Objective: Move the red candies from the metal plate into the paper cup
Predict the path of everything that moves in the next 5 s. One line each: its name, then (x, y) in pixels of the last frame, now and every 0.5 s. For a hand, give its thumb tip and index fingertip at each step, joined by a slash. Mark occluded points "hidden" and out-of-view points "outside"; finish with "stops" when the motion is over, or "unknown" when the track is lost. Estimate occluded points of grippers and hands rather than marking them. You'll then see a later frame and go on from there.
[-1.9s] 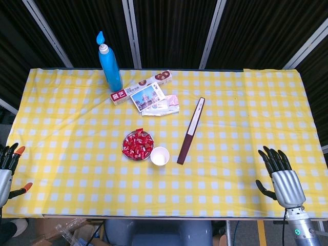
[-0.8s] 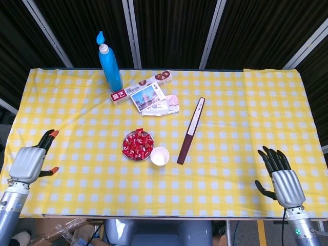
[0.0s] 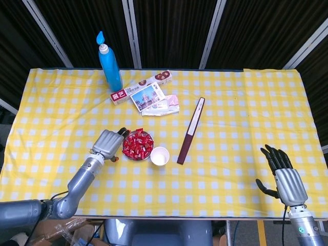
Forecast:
red wrapped candy: (139, 132) (139, 132) (140, 133) hidden hidden hidden (159, 147) (164, 153) (163, 157) (163, 159) (171, 157)
red wrapped candy: (138, 142) (138, 142) (139, 143) hidden hidden hidden (157, 151) (161, 155) (161, 159) stops
left robot hand: (117, 159)/(129, 132) (127, 157)/(140, 131) (129, 158)/(142, 135) (131, 156)/(141, 139) (129, 150)/(136, 137) (139, 148)/(147, 135) (155, 153)/(163, 140) (159, 157)/(169, 144) (159, 159)/(168, 147) (157, 161)/(167, 148) (156, 160)/(166, 146)

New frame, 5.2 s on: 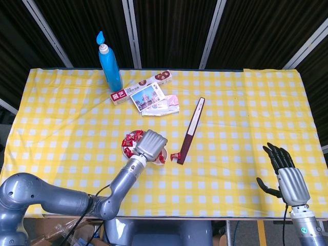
red wrapped candy: hidden hidden (150, 172) (150, 172) (150, 172) (150, 172) (150, 172) (150, 173) (149, 175) (145, 177) (146, 170)
left robot hand: (155, 159)/(166, 145) (155, 159)/(166, 144) (155, 158)/(168, 142) (154, 158)/(168, 139) (148, 160)/(164, 141) (134, 174)/(147, 164) (136, 177)/(148, 168) (143, 177)/(154, 169) (146, 178)/(156, 169) (145, 178)/(154, 170) (145, 173)/(154, 164)

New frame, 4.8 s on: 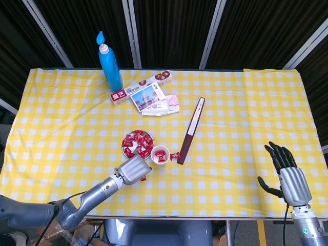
white paper cup: (160, 155) (160, 155) (160, 155) (160, 155) (160, 155) (159, 157) (158, 161) (157, 166) stops
red wrapped candy: (142, 176) (153, 159) (163, 156) (163, 155) (163, 155) (163, 158) (162, 161) (161, 166) stops
red wrapped candy: (161, 158) (161, 158) (161, 158) (161, 158) (161, 158) (161, 160) (159, 164) (158, 168) stops
left robot hand: (142, 178)/(151, 170) (150, 162)/(160, 152) (159, 160)/(170, 148) (156, 160)/(171, 142) (146, 156)/(165, 135) (148, 163)/(166, 143) (148, 169)/(166, 150) (146, 174)/(166, 154) (148, 169)/(169, 147) (151, 157)/(170, 136) (159, 148)/(175, 134)

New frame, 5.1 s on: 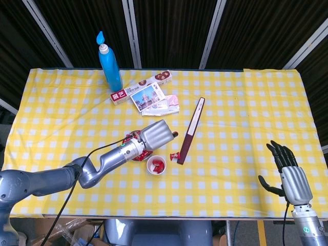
red wrapped candy: (175, 156) (175, 156) hidden hidden hidden (168, 145) (164, 152) (162, 163) (160, 167) (156, 167) (156, 167)
left robot hand: (161, 147)/(177, 134) (170, 156)/(182, 147) (172, 158)/(182, 152) (172, 158)/(180, 155) (171, 158)/(179, 155) (165, 147)/(177, 139) (159, 155)/(172, 145) (156, 166)/(171, 156) (153, 170)/(171, 159) (146, 171)/(168, 156) (132, 153)/(153, 128)

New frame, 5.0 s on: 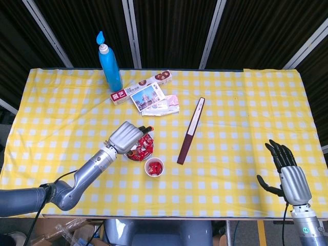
left robot hand: (132, 153)/(153, 128) (123, 158)/(137, 133) (128, 158)/(141, 135) (131, 159)/(144, 139) (133, 159)/(144, 142) (133, 157)/(143, 142) (132, 153)/(142, 138) (138, 153)/(148, 139) (150, 163)/(161, 149) (157, 169)/(168, 158) (155, 171)/(169, 157)

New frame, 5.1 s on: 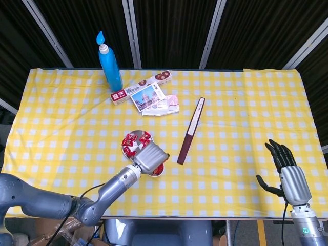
left robot hand: (154, 172)/(169, 156) (151, 171)/(169, 154) (151, 169)/(170, 150) (135, 158)/(151, 135) (128, 156)/(141, 133) (131, 158)/(144, 136) (133, 159)/(146, 138) (134, 159)/(146, 142) (135, 160)/(144, 146) (134, 157)/(142, 145) (132, 152)/(140, 139)

